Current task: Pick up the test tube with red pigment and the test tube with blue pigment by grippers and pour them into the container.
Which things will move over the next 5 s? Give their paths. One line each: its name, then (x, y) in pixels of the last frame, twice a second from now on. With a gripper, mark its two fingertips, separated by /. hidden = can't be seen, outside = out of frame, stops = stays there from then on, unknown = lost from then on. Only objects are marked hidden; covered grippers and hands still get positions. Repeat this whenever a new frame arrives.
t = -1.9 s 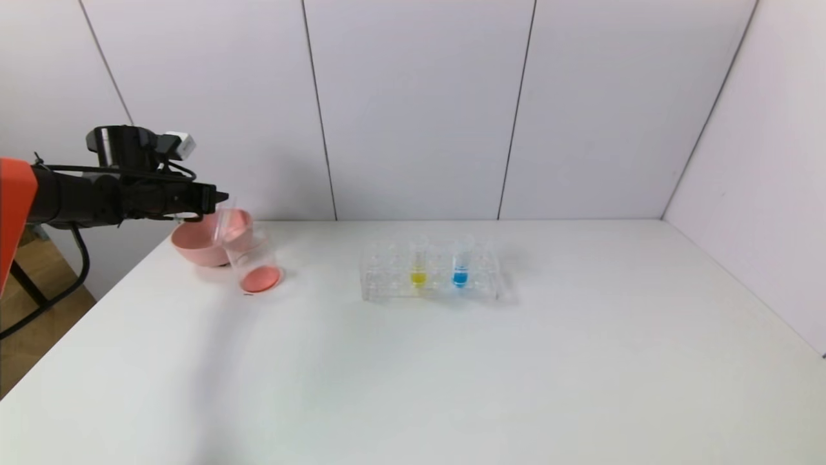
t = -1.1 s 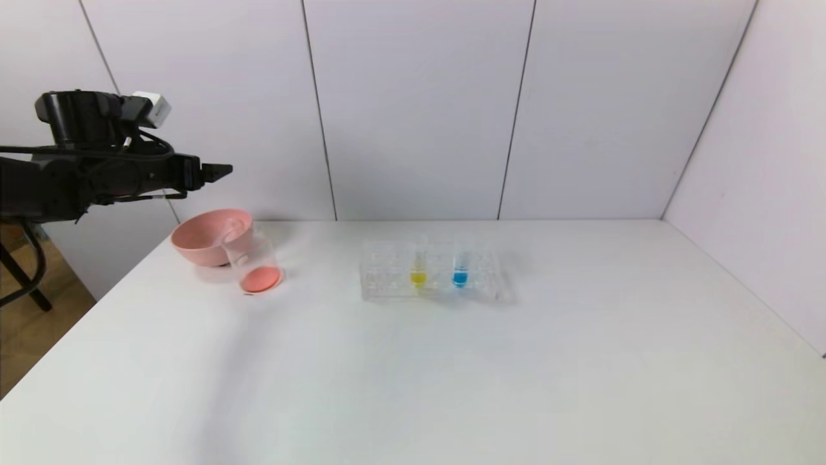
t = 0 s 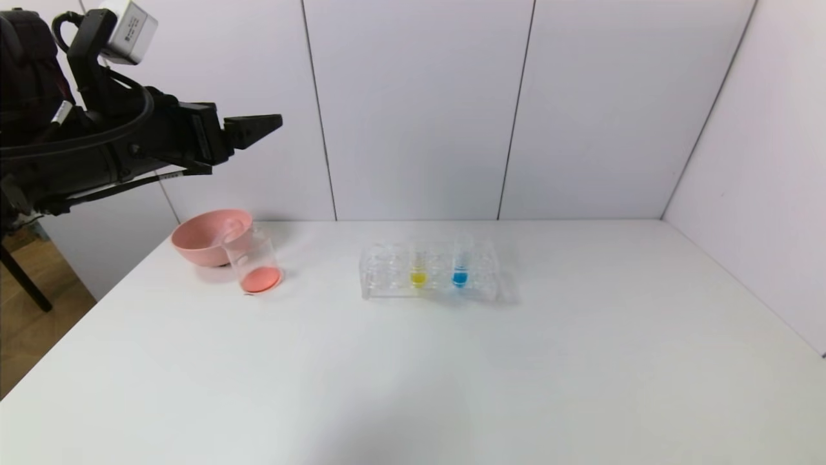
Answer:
robot's left gripper: (211, 109)/(270, 118) (253, 138)/(312, 146) (323, 189)/(385, 209) (369, 218)/(436, 245) (410, 242)/(474, 268) (431, 259)/(489, 280) (444, 259)/(500, 278) (450, 248)/(505, 263) (448, 248)/(501, 262) (448, 250)/(500, 263) (463, 254)/(481, 259)

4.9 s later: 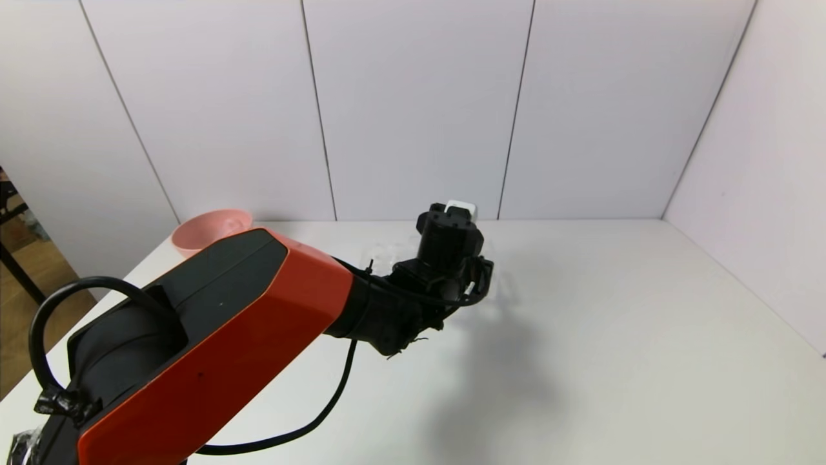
test tube with blue pigment: hidden hidden hidden hidden hidden hidden hidden (379, 149) (338, 145) (294, 143) (239, 145)
robot's left gripper: (461, 253)/(485, 260) (466, 255)/(478, 258) (466, 244)/(479, 247) (463, 211)/(477, 214) (455, 180)/(470, 183) (431, 156)/(447, 159) (410, 145)/(426, 148) (373, 136)/(389, 139) (340, 126)/(356, 129) (291, 130)/(306, 132) (237, 133)/(252, 135)

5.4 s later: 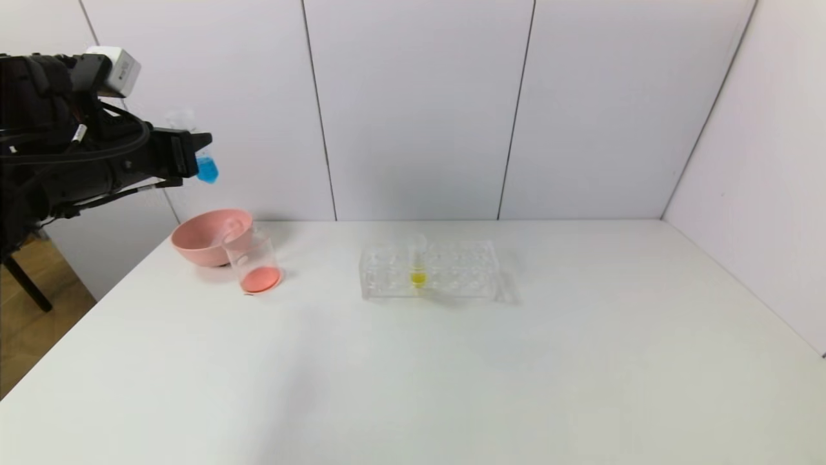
test tube with blue pigment: (195, 147) (171, 156) (166, 160) (176, 166) (178, 186) (184, 196) (186, 202) (183, 205) (182, 208) stops
robot's left gripper: (187, 136)/(201, 138) (165, 145)/(179, 146) (161, 151)/(174, 152) (171, 153)/(183, 157) (182, 174)/(191, 181) (187, 188)/(193, 197) (192, 194)/(196, 203) (190, 197)/(192, 207) (189, 201)/(191, 212) stops

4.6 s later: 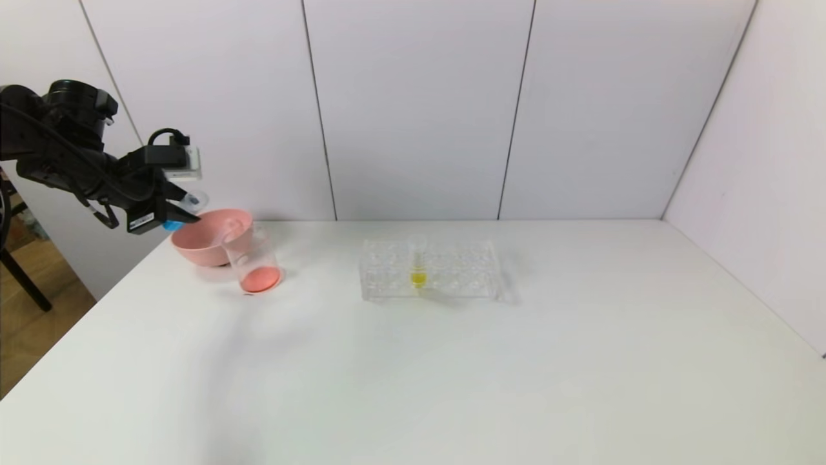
test tube with blue pigment: (185, 211) (188, 211) (190, 212) (190, 214) (191, 214) (192, 214) (195, 215) (197, 217) (193, 222) stops

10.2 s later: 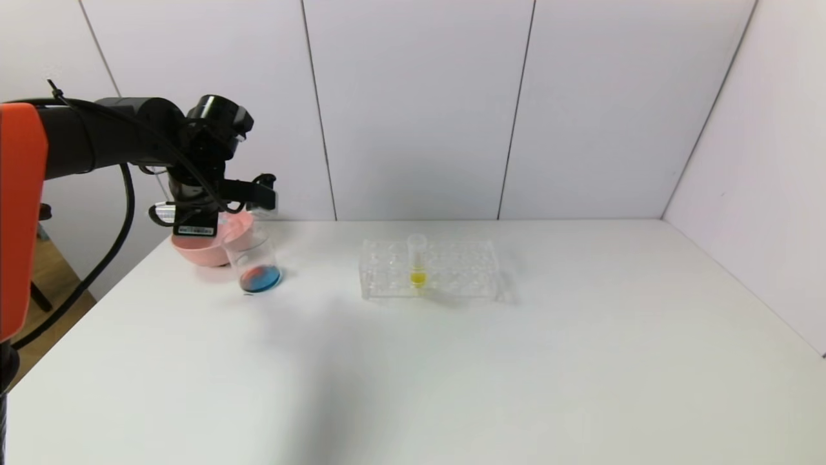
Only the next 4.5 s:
test tube with blue pigment: (194, 217) (192, 216) (195, 211) (199, 207) (198, 186) (201, 155) (202, 148) (202, 168) (203, 188) (204, 199)
robot's left gripper: (199, 209)/(198, 222) (198, 208)/(197, 221) (198, 207)/(197, 220) (205, 203)/(208, 215) (206, 186)/(217, 194) (197, 131)/(211, 135) (197, 133)/(211, 134) (207, 157)/(220, 156) (200, 169)/(212, 168) (187, 190)/(200, 188)

